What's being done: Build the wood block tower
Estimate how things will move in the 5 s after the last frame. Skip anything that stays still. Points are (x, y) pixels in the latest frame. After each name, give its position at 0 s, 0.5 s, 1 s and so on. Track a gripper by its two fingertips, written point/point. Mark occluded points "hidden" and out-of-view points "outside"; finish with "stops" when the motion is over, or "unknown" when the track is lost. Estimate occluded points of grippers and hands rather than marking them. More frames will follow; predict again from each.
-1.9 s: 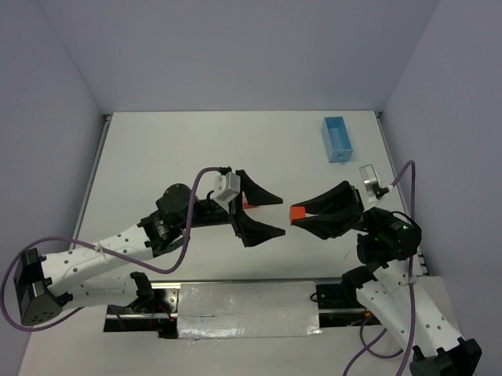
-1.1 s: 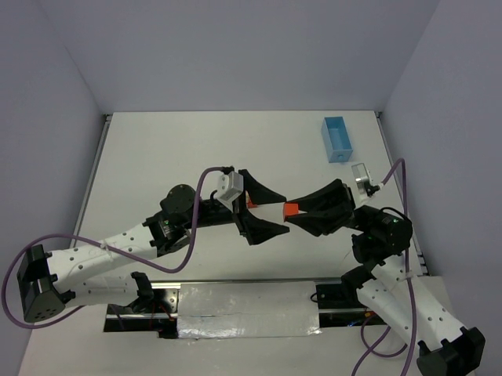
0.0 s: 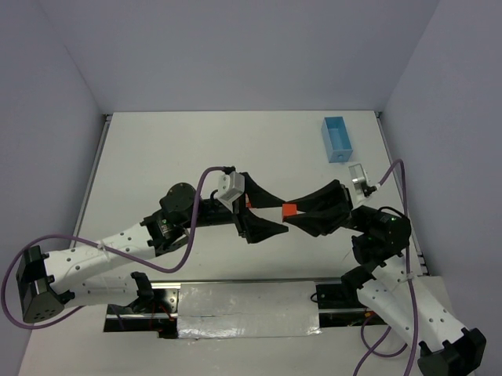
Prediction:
red roof-shaped wood block: (289, 211) (289, 211) (285, 211) (276, 218) (270, 231) (266, 234) (265, 233) (263, 232) (260, 230) (257, 215) (254, 190)
robot's left gripper: (286, 204)/(288, 228) (287, 210)/(288, 222) (283, 208)/(285, 220) (274, 216)/(276, 228) (264, 231)/(265, 242) (263, 232)/(264, 243) (261, 232)/(262, 243) (260, 231)/(261, 242) (255, 216)/(260, 240) (234, 201)/(249, 228) (177, 190)/(205, 205)
robot's right gripper: (284, 214)/(283, 203) (283, 214)/(282, 202) (281, 217)/(280, 198) (285, 229)/(285, 204) (276, 233)/(274, 217) (264, 233)/(264, 218) (264, 237)/(262, 219) (263, 235)/(262, 224) (259, 234)/(258, 224) (254, 217)/(255, 207) (253, 192)/(254, 184)

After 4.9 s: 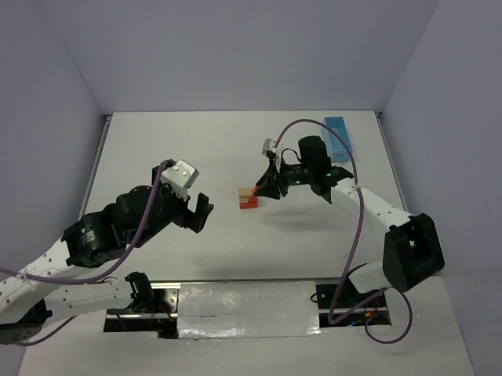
red roof-shaped wood block: (256, 190) (249, 187) (245, 179) (246, 187) stops
robot's left gripper: (186, 187)/(213, 205) (177, 193)/(206, 208) (181, 194)/(209, 208) (183, 194)/(210, 209) (185, 195)/(211, 211) stops
robot's right gripper: (254, 193)/(256, 185) (248, 190)/(248, 182) (244, 181)/(244, 173) (246, 190)/(246, 182) stops

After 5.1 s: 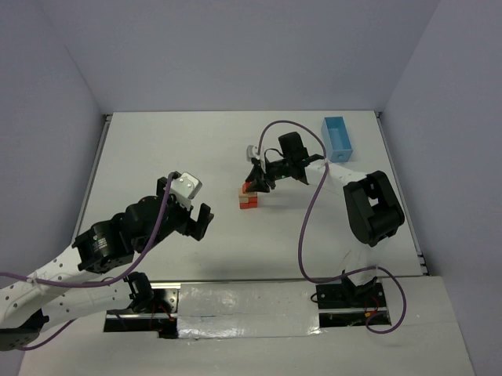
robot's left gripper: (187, 197)/(213, 214) (187, 197)/(213, 214) (187, 197)/(213, 214) (187, 197)/(212, 214) (188, 197)/(213, 215) (188, 198)/(213, 215) (190, 199)/(214, 217) (190, 199)/(215, 218) (162, 183)/(192, 187) (150, 184)/(181, 185) (151, 185)/(182, 187)
robot's right gripper: (245, 190)/(245, 182) (245, 189)/(245, 182) (245, 190)/(245, 183) (245, 192)/(244, 184) (245, 192)/(244, 184) (245, 192)/(244, 184) (245, 193)/(244, 183) (247, 187)/(247, 178) (270, 168)/(270, 168) (247, 179)/(247, 179) (236, 182)/(236, 182)

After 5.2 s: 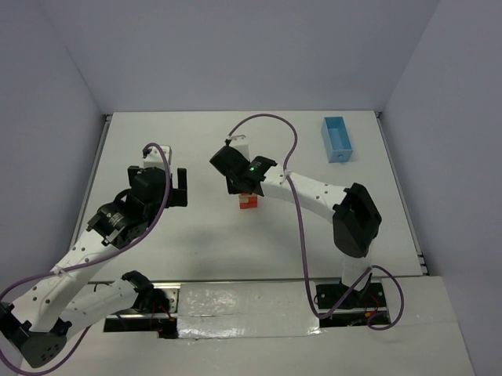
robot's left gripper: (151, 185)/(182, 187) (152, 186)/(183, 187) (152, 186)/(183, 187) (153, 186)/(183, 188) (153, 186)/(183, 188) (153, 186)/(183, 188) (153, 186)/(184, 188) (154, 186)/(184, 188) (153, 186)/(183, 188) (118, 192)/(148, 182) (101, 204)/(131, 190)
robot's right gripper: (238, 185)/(238, 185) (237, 185)/(237, 185) (239, 185)/(239, 185) (241, 184)/(241, 184) (243, 185)/(243, 185) (244, 186)/(244, 186) (245, 187)/(245, 187) (244, 187)/(244, 187) (244, 185)/(244, 185) (312, 164)/(332, 167) (340, 185)/(369, 192)

